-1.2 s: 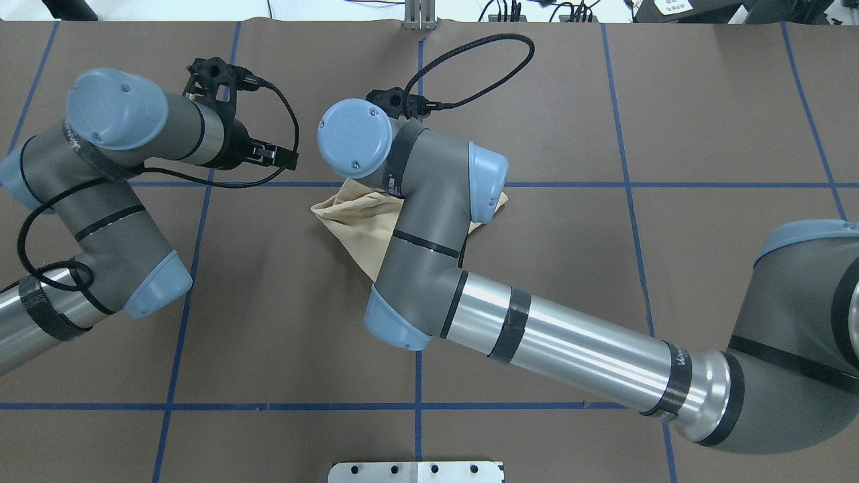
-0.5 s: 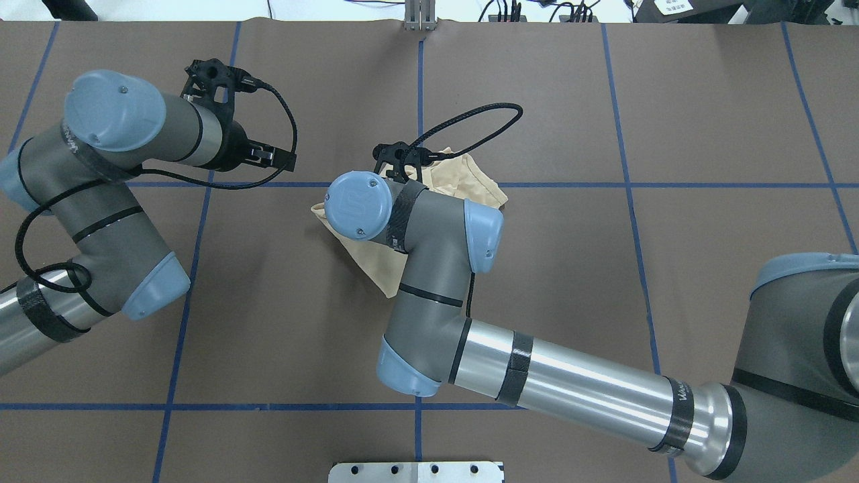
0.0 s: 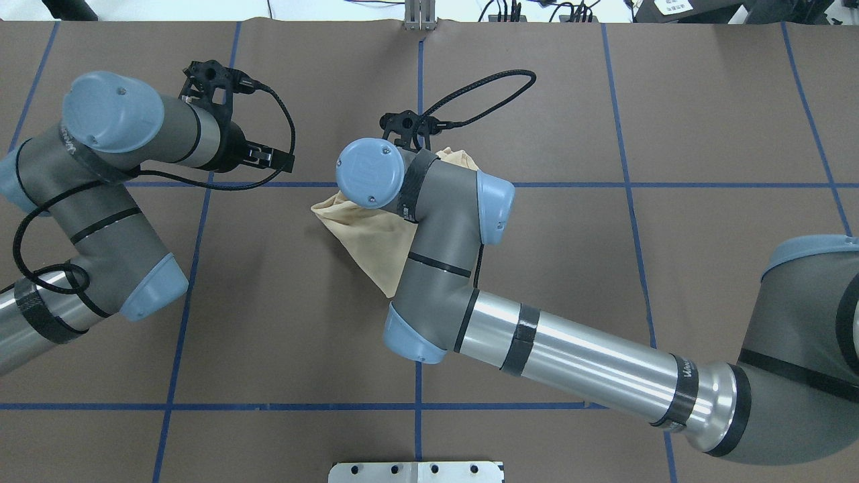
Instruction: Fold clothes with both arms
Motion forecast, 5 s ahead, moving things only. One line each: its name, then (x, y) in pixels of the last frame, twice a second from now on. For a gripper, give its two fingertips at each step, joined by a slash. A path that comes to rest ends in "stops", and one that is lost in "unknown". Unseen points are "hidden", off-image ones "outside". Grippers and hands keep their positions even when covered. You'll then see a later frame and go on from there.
robot's left gripper: (240, 154)/(287, 166) (230, 159)/(277, 171) (218, 166)/(267, 178) (114, 154)/(163, 177) outside outside outside outside outside outside outside
robot's right gripper: (418, 166)/(423, 166) (404, 83)/(404, 83) (437, 89)/(461, 95) (602, 106)/(662, 101) outside outside outside outside stops

